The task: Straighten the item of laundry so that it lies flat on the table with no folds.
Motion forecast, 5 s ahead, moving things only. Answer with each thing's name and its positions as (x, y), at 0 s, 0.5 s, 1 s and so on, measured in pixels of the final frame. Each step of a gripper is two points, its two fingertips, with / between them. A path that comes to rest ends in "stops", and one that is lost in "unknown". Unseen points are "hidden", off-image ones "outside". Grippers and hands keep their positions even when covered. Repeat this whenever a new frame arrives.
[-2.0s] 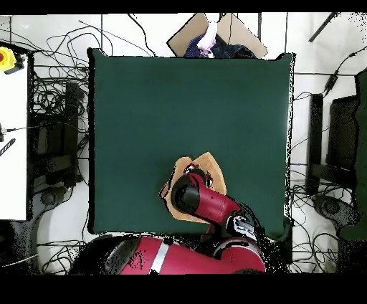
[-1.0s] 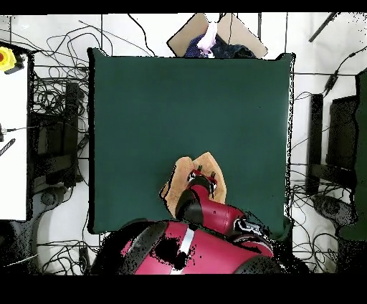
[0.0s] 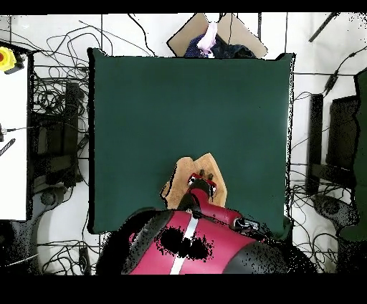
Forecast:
tan towel: (194, 189) (194, 189) (194, 189) (196, 188) (198, 187) (202, 186) (198, 182) (193, 182) (192, 183) (186, 193) (181, 200)
gripper: (203, 171)/(209, 174) (205, 173)/(205, 173) (206, 172)/(206, 172) (214, 171)/(214, 171) (220, 176)/(220, 176) (224, 181)/(224, 181) (215, 182)/(215, 182) (204, 183)/(204, 183) (202, 186)/(202, 186) (179, 216)/(179, 216) (177, 220)/(177, 220)

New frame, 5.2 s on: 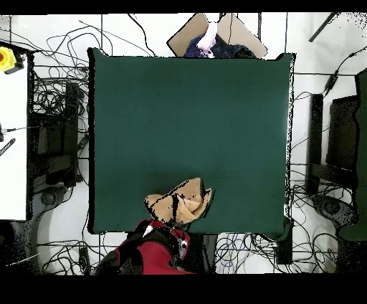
tan towel: (179, 203) (174, 206) (171, 202) (171, 196) (183, 179) (183, 178) (183, 176) (185, 177) (203, 197) (215, 198) (225, 194)
gripper: (177, 220)/(177, 220) (173, 219)/(173, 219) (167, 216)/(167, 216) (168, 210)/(168, 210) (195, 187)/(195, 187) (193, 186)/(193, 186) (191, 188)/(191, 188) (205, 188)/(205, 188) (214, 207)/(214, 207) (226, 207)/(226, 207) (240, 206)/(240, 206)

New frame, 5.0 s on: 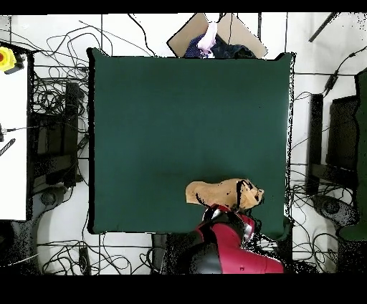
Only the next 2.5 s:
tan towel: (225, 194) (237, 194) (254, 181) (263, 155) (223, 142) (227, 136)
gripper: (244, 208)/(244, 208) (260, 204)/(260, 204) (277, 184)/(277, 184) (275, 156)/(275, 156) (223, 148)/(223, 148) (227, 150)/(227, 150)

